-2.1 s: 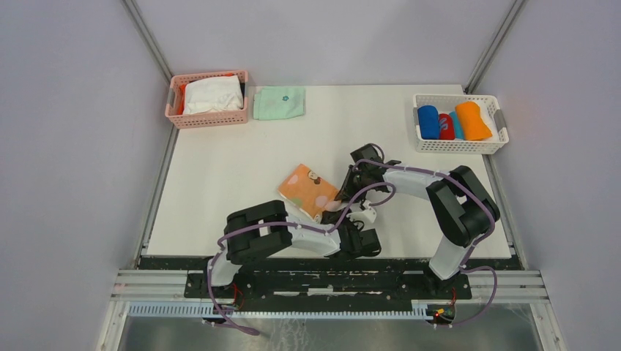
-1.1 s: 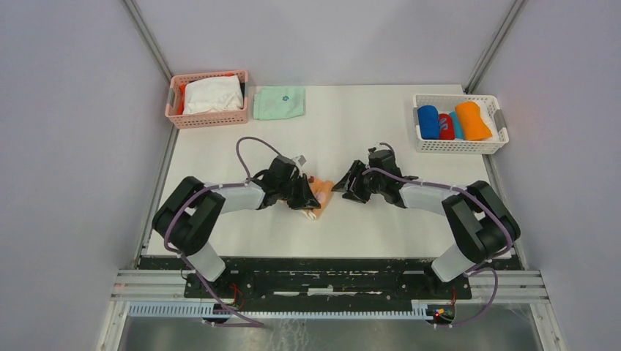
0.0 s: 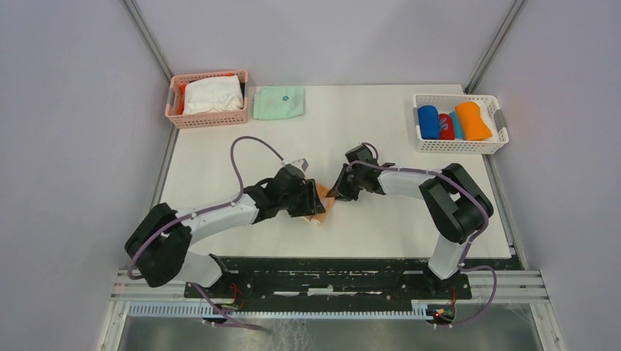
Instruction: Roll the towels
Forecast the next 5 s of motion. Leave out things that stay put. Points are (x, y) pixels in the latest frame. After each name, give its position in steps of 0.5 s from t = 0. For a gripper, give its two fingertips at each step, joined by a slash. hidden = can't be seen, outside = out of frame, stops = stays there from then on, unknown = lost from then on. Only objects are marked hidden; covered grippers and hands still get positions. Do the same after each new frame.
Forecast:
robot's left gripper: (312, 211)/(324, 210) (327, 214)/(340, 221) (324, 214)/(331, 220) (320, 215)/(321, 217) (318, 208)/(319, 209) (313, 208)/(314, 208) (310, 209)/(313, 207) (313, 210)/(328, 211) (323, 213)/(336, 221) (320, 215)/(326, 221) (318, 215)/(319, 216)
robot's right gripper: (329, 195)/(331, 197) (333, 198)/(335, 199) (333, 199)/(335, 200) (331, 194)/(338, 198) (334, 185)/(345, 191) (322, 186)/(332, 194) (319, 189)/(323, 192) (328, 195)/(332, 198) (330, 197)/(335, 200) (330, 198)/(335, 201) (328, 190)/(339, 195)

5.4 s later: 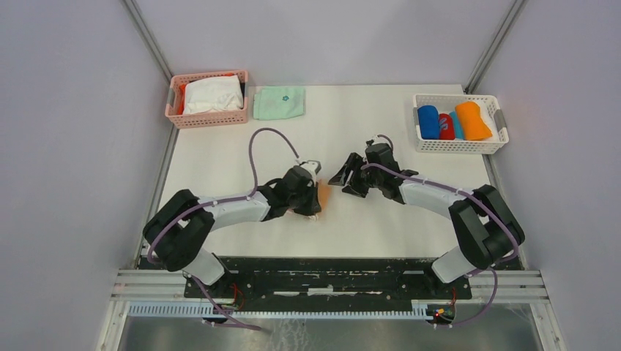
robot's left gripper: (318, 209)/(319, 209) (314, 209)/(315, 208) (310, 214)/(310, 212) (300, 204)/(310, 199) (314, 212)/(332, 216) (319, 211)/(333, 219) (316, 213)/(320, 215) (307, 207)/(310, 207) (308, 203)/(310, 202) (298, 209)/(310, 205) (306, 208)/(325, 211)
robot's right gripper: (330, 182)/(341, 189) (319, 188)/(329, 195) (311, 191)/(316, 194) (322, 192)/(328, 193) (326, 193)/(333, 195) (326, 194)/(333, 196) (324, 194)/(332, 196) (321, 187)/(333, 193) (309, 187)/(318, 193) (310, 190)/(317, 193) (315, 193)/(322, 195)

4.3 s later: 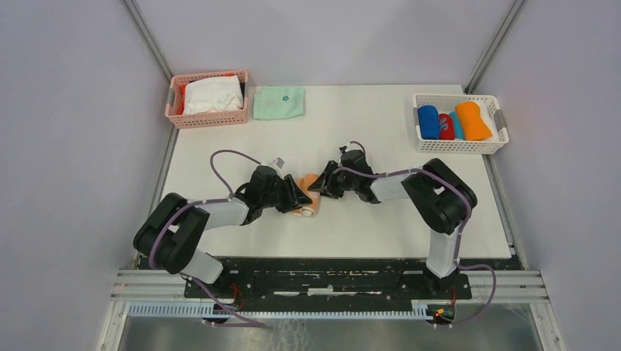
light orange patterned towel: (308, 195) (309, 197) (310, 198) (309, 199) (308, 199) (307, 199) (310, 191) (310, 187) (301, 186) (293, 192) (327, 180)
robot's left gripper: (305, 205)/(311, 202) (303, 209)/(321, 210) (308, 205)/(324, 211) (308, 208)/(324, 215) (311, 209)/(326, 215) (311, 213)/(314, 214) (306, 207)/(309, 207) (307, 203)/(309, 202) (307, 205)/(308, 204) (283, 217)/(292, 209) (243, 197)/(256, 188)
robot's right gripper: (310, 189)/(315, 192) (314, 192)/(320, 194) (318, 194)/(325, 196) (318, 195)/(325, 197) (317, 195)/(323, 198) (316, 194)/(324, 198) (311, 188)/(323, 194) (304, 187)/(314, 193) (295, 187)/(305, 190) (287, 193)/(301, 191) (290, 197)/(303, 192)

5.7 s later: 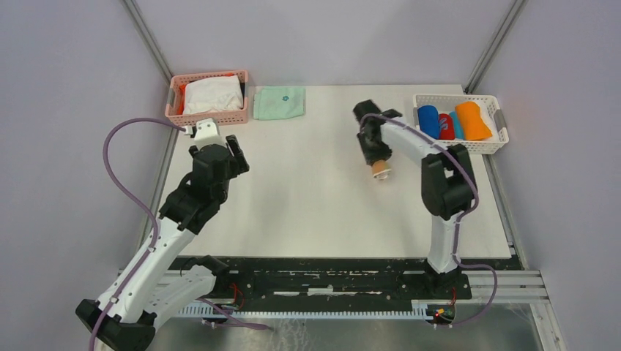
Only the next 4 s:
light orange patterned towel: (377, 161) (414, 143) (450, 124) (461, 120) stops
robot's left gripper: (220, 156)/(241, 151) (222, 159)/(242, 155) (224, 161)/(244, 157) (225, 161)/(245, 158) (226, 162)/(246, 159) (225, 162)/(246, 158) (221, 160)/(245, 155) (209, 160)/(237, 153) (203, 173)/(232, 166)
robot's right gripper: (372, 165)/(380, 162) (439, 111)/(448, 110) (447, 124)/(455, 124) (458, 124)/(466, 124) (451, 127)/(464, 126) (450, 125)/(466, 126) (454, 122)/(475, 125) (455, 126)/(484, 137) (434, 152)/(462, 161)

